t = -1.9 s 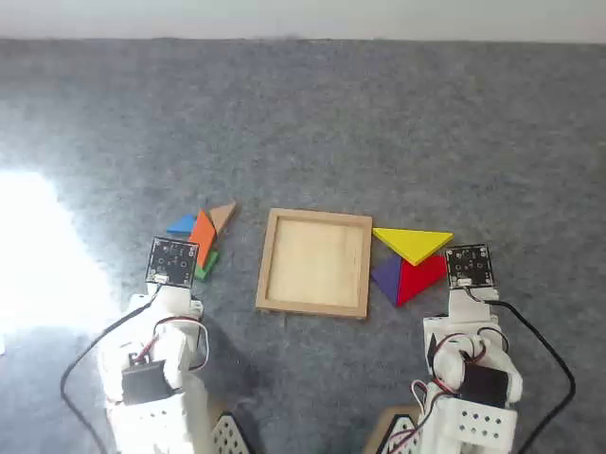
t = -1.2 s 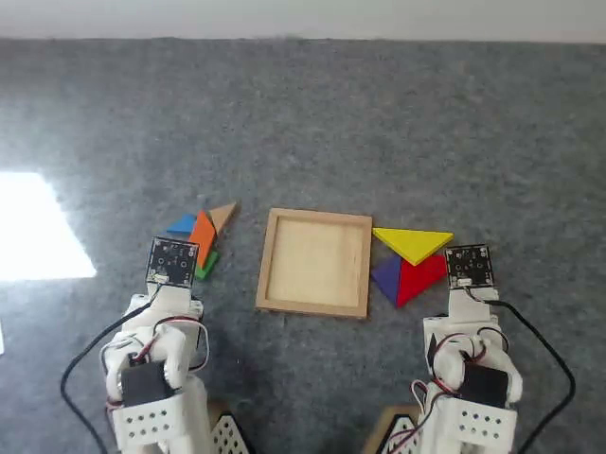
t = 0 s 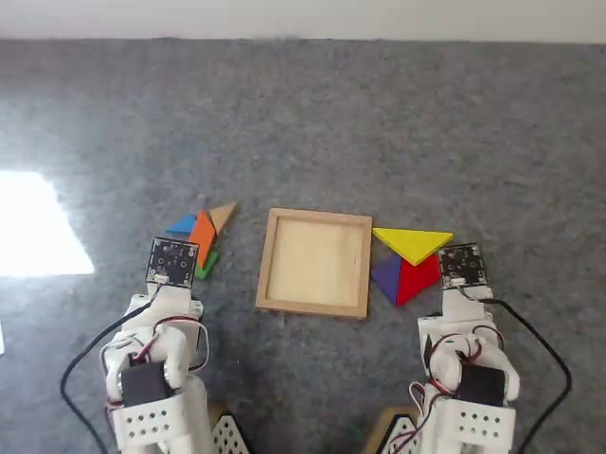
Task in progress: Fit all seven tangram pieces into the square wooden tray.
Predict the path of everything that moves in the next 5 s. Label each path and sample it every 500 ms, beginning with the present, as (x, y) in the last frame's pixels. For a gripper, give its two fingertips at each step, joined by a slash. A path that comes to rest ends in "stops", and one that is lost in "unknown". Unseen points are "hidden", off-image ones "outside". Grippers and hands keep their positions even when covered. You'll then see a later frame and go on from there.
large yellow triangle: (414, 243) (414, 243) hidden hidden (414, 243) (414, 242) (419, 242) (421, 242) (426, 252) (430, 263) hidden
large red triangle: (418, 273) (418, 273) (418, 273) (418, 273) (418, 273) (418, 273) (419, 273) (419, 273) (426, 282) (432, 290) (434, 294)
right gripper: (448, 271)/(455, 270) (451, 266)/(472, 255) (436, 261)/(463, 241) (409, 257)/(437, 229) (415, 259)/(438, 232) (413, 255)/(436, 230) (418, 255)/(437, 231) (421, 254)/(438, 232) (424, 262)/(440, 239) (426, 269)/(442, 246) (428, 283)/(444, 260)

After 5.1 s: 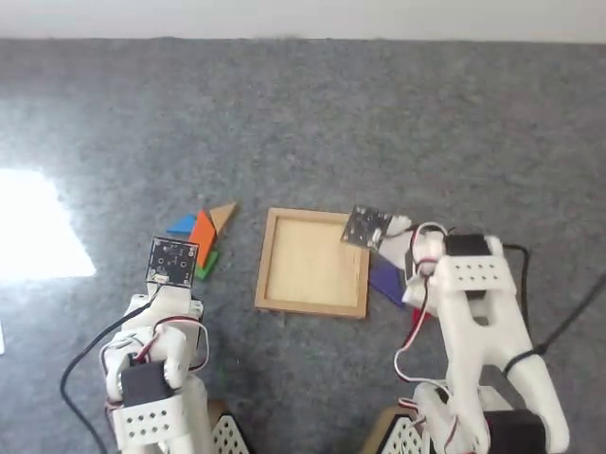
large yellow triangle: hidden hidden hidden hidden (436, 239) (437, 238) (438, 237) (438, 235) (438, 232) (423, 226) (412, 222)
right gripper: (428, 287)/(445, 263) (435, 280)/(452, 255) (442, 278)/(457, 253) (443, 267)/(457, 241) (443, 253)/(456, 227) (445, 253)/(458, 225) (448, 252)/(459, 223) (448, 251)/(459, 222) (446, 250)/(458, 220) (431, 244)/(446, 218) (417, 238)/(436, 217)

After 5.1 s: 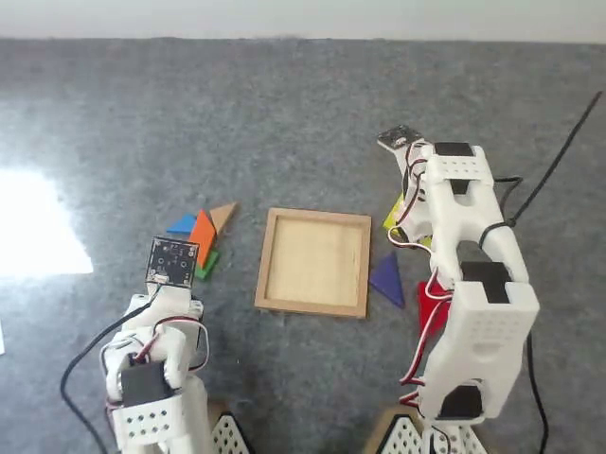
large yellow triangle: (410, 221) (419, 220) (414, 221) (414, 221) (416, 222) (417, 223) (417, 223) (414, 223) (415, 220) (399, 218) (327, 237)
right gripper: (414, 237)/(435, 217) (403, 228)/(434, 214) (392, 218)/(432, 207) (394, 223)/(433, 212) (400, 224)/(433, 215) (396, 226)/(433, 215) (396, 226)/(433, 215) (399, 226)/(428, 216) (400, 223)/(428, 213) (386, 223)/(412, 211) (323, 248)/(334, 225)

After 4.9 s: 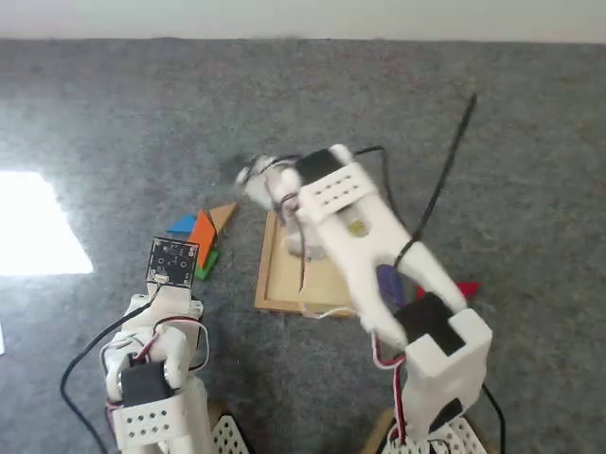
large yellow triangle: (333, 230) (301, 266) (300, 278) (293, 260) (287, 248) (287, 249) (288, 247) (289, 247) (290, 248) (295, 253) (295, 253)
right gripper: (327, 241)/(342, 219) (308, 275)/(304, 251) (313, 276)/(293, 260) (305, 258)/(287, 242) (306, 242)/(293, 221) (309, 229)/(309, 205) (297, 212)/(312, 191) (276, 230)/(291, 214) (260, 255)/(271, 244) (278, 259)/(288, 250) (310, 227)/(319, 221)

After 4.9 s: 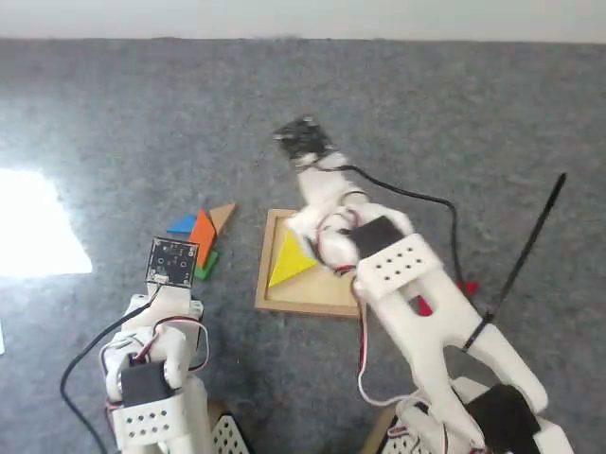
large red triangle: (439, 302) (439, 302) (439, 302) (439, 302) (439, 302) (439, 302) (438, 300) (438, 292) (442, 282) (442, 276) (441, 270)
right gripper: (308, 223)/(317, 217) (318, 244)/(327, 238) (352, 254)/(362, 249) (391, 261)/(402, 257) (422, 269)/(436, 266) (421, 279)/(445, 284) (419, 283)/(448, 294) (425, 274)/(452, 290) (433, 258)/(458, 277) (434, 251)/(459, 272) (433, 247)/(458, 267)

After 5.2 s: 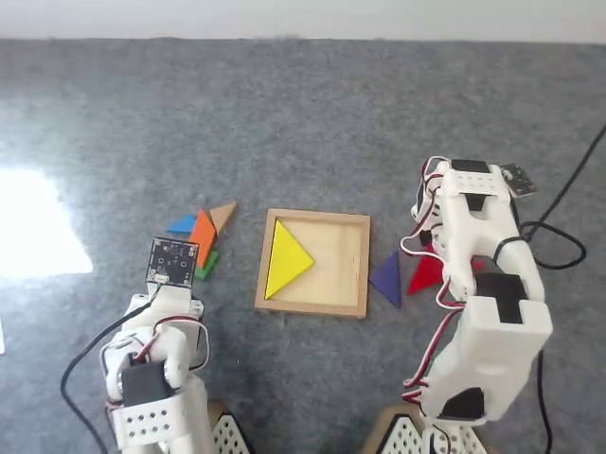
large red triangle: (440, 268) (437, 253) (407, 210) (339, 222) (320, 228) (315, 229) stops
right gripper: (433, 246)/(457, 266) (426, 236)/(454, 251) (393, 203)/(422, 202) (333, 232)/(344, 209) (318, 235)/(325, 208) (315, 228)/(324, 201) (346, 212)/(360, 188) (408, 210)/(426, 193) (436, 250)/(450, 243) (451, 279)/(460, 277) (452, 283)/(460, 280)

